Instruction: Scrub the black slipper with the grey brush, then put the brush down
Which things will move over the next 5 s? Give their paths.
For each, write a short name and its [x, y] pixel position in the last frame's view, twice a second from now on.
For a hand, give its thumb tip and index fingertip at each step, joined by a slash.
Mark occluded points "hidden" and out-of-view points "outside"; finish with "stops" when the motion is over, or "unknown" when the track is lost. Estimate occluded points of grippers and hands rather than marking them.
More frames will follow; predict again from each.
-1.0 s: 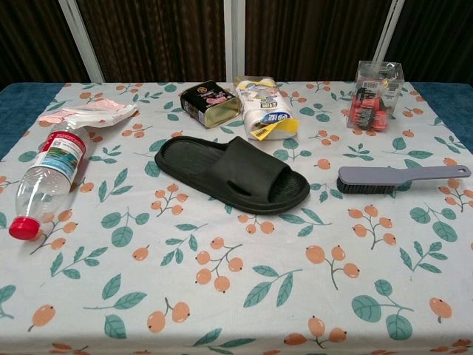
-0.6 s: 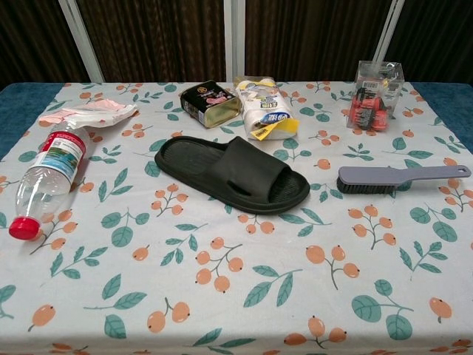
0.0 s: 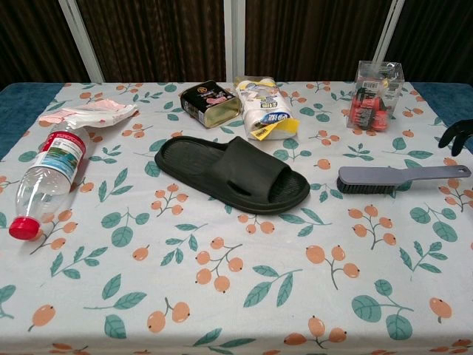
grey brush: [395, 177] [395, 177] [395, 179] [390, 175] [398, 129] [380, 76] [353, 72] [340, 88] [303, 128] [293, 155] [283, 153]
left robot hand: outside outside outside outside outside outside [157, 169]/[202, 124] [170, 179]/[215, 139] [169, 181]/[213, 147] [166, 183]/[211, 151] [164, 185]/[210, 152]
right robot hand: [466, 178]/[441, 146] [431, 195]/[412, 167] [423, 201]/[408, 176] [410, 199]/[409, 175] [414, 153]/[419, 132] [398, 103]/[405, 82] [373, 95]/[380, 76] [360, 108]/[365, 89] [324, 139]/[326, 122] [318, 165]/[315, 149] [307, 163]/[305, 148]

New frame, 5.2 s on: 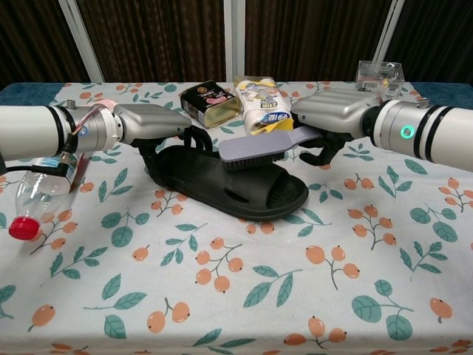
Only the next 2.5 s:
grey brush: [276, 145] [293, 175] [281, 159] [317, 156] [361, 138] [362, 168]
left robot hand: [164, 185]/[210, 152] [162, 186]/[208, 153] [163, 187]/[208, 153] [163, 180]/[213, 139] [152, 146]/[201, 88] [76, 120]/[115, 48]
right robot hand: [300, 156]/[299, 141] [318, 183]/[314, 166] [307, 168]/[304, 154] [341, 170]/[339, 155] [384, 158]/[386, 141] [393, 187]/[368, 154]

